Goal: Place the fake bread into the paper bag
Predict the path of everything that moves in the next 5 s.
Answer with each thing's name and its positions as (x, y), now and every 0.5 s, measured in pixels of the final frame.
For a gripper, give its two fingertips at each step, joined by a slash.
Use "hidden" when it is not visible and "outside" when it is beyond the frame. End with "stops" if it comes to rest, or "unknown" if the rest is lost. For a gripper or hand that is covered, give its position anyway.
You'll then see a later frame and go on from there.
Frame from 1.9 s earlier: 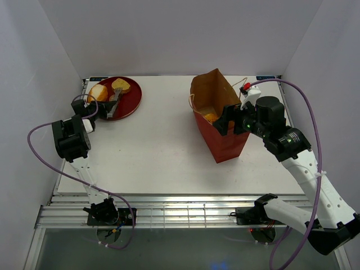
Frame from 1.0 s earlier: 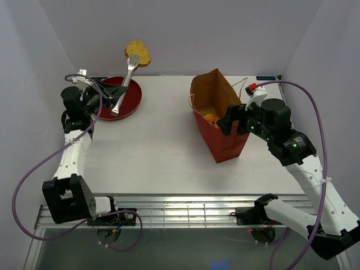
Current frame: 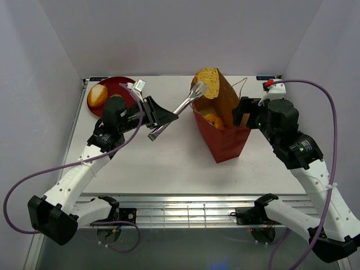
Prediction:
bread slice: (206, 83) (213, 117) (214, 122) stops
metal tongs: (178, 110) (182, 111) (168, 101) (131, 79) (108, 101) (101, 107) (99, 112) (98, 115) (97, 112) (96, 109) (97, 107)
robot's left gripper: (175, 116)/(177, 115) (178, 118)/(182, 116) (176, 108)/(181, 107) (128, 86)/(134, 84) (106, 114)/(106, 107) (103, 115)/(101, 107) (102, 118)/(98, 110) (102, 120)/(97, 112) (100, 117)/(96, 109) (100, 115)/(96, 107) (103, 113)/(99, 104)
robot's right gripper: (234, 110)/(256, 110) (234, 110)/(257, 110) (234, 111)/(257, 110) (235, 111)/(257, 110) (232, 112)/(255, 110) (231, 113)/(252, 111) (230, 113)/(251, 111) (229, 113)/(250, 111) stops

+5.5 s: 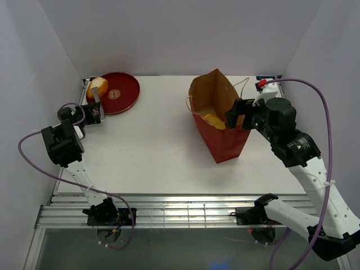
golden bread roll: (97, 88) (97, 87) (97, 87) (97, 84) (99, 71) (128, 51) (167, 45) (186, 60) (207, 73) (216, 87) (218, 93)
metal tongs: (99, 104) (99, 103) (98, 101) (98, 99) (101, 87) (123, 80) (149, 86) (159, 97) (173, 104) (184, 111) (188, 115)
robot's left gripper: (104, 111)/(100, 103) (103, 109)/(99, 100) (103, 108)/(100, 100) (103, 105)/(100, 99) (106, 93)/(103, 88) (126, 79)/(125, 74) (151, 97)/(150, 95) (154, 111)/(153, 110) (175, 112)/(177, 112) (179, 117)/(183, 117) (183, 120)/(188, 121)
robot's right gripper: (226, 113)/(248, 110) (225, 113)/(246, 110) (224, 114)/(245, 111) (224, 114)/(245, 111) (225, 113)/(247, 111) (226, 113)/(247, 110) (230, 111)/(252, 109) (231, 111)/(253, 109) (232, 112)/(254, 110) stops

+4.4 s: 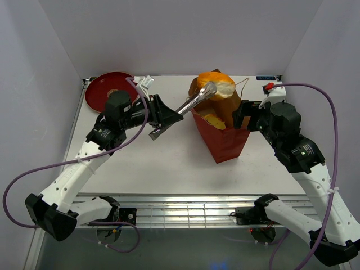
golden bread roll: (216, 86) (218, 92) (219, 96) (220, 99) (219, 116) (218, 122) stops
metal tongs: (184, 110) (188, 114) (189, 117) (190, 118) (191, 117) (189, 113) (173, 104) (146, 107) (146, 112) (155, 119) (160, 122)
robot's left gripper: (179, 116)/(183, 117) (182, 120)/(187, 121) (185, 122)/(190, 124) (185, 123)/(191, 124) (185, 123)/(192, 125) (184, 120)/(190, 122) (166, 107)/(174, 109) (137, 110)/(147, 109) (139, 118)/(150, 117) (148, 126)/(157, 125) (154, 127)/(163, 126)

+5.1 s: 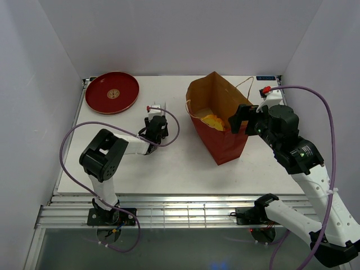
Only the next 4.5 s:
metal tongs: (161, 122) (162, 122) (164, 118) (169, 119) (173, 119) stops
robot's left gripper: (155, 128)/(163, 127) (158, 127)/(167, 126) (160, 124)/(169, 122) (159, 124)/(173, 121) (155, 130)/(170, 127) (158, 128)/(171, 125) (158, 135)/(169, 133) (159, 151)/(162, 156) (155, 154)/(149, 166) (153, 161)/(146, 177)
robot's right gripper: (230, 118)/(251, 116) (230, 118)/(251, 117) (229, 120)/(250, 118) (228, 121)/(249, 119) (227, 124)/(248, 122) (224, 133)/(243, 133) (228, 137)/(246, 137) (220, 157)/(232, 153) (215, 164)/(226, 160) (214, 164)/(224, 160)

